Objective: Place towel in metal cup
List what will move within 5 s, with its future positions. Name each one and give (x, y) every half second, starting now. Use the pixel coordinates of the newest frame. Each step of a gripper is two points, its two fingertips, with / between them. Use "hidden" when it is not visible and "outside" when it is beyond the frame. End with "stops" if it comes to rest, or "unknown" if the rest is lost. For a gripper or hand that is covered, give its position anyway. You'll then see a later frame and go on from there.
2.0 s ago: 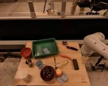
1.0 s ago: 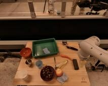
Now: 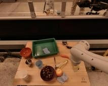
blue-grey towel: (62, 78) (62, 78) (62, 78) (62, 78) (62, 78) (62, 78) (62, 78) (66, 81) (67, 82) stops
red-orange apple: (59, 72) (59, 72) (59, 72) (59, 72) (59, 72) (59, 72) (59, 73) (60, 76) (60, 77) (60, 76) (59, 78)
metal fork: (56, 64) (56, 64) (56, 64) (56, 64) (56, 64) (56, 65) (56, 65) (56, 67) (56, 68) stops
robot's right gripper: (75, 70)/(70, 57) (70, 74)/(64, 61) (67, 78)/(60, 65) (66, 79)/(60, 67) (66, 81)/(59, 69) (65, 81)/(59, 69) (64, 82)/(58, 70) (63, 79)/(59, 73) (63, 78)/(60, 73) (65, 81)/(59, 70) (66, 81)/(60, 69)

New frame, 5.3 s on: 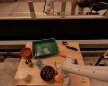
blue-grey towel: (67, 82) (67, 82) (67, 82) (66, 82) (65, 82) (65, 82) (65, 81) (65, 81) (65, 81) (65, 80) (65, 78)
robot's right gripper: (66, 82)/(60, 70) (66, 82)/(60, 70) (66, 82)/(60, 71) (65, 81)/(61, 72) (65, 80)/(61, 72) (65, 80)/(61, 72) (67, 82)/(61, 70) (67, 82)/(61, 70) (67, 82)/(61, 70) (65, 79)/(63, 74) (66, 78)/(63, 73)

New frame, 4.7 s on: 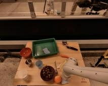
robot's right gripper: (66, 80)/(63, 73) (66, 76)/(64, 73) (67, 78)/(64, 72) (70, 81)/(64, 68) (70, 81)/(64, 68) (69, 82)/(64, 70) (69, 82)/(63, 70) (68, 82)/(63, 71) (67, 80)/(64, 74) (66, 78)/(65, 76) (66, 75)/(66, 74)

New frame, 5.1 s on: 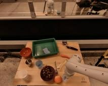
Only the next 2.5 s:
blue-grey towel: (65, 77) (65, 74) (63, 72) (60, 71) (57, 70) (54, 69)
robot's right gripper: (66, 75)/(66, 74) (67, 74)/(65, 68) (64, 71)/(63, 68) (62, 69)/(61, 67) (59, 67)/(58, 66) (56, 66)/(55, 65)

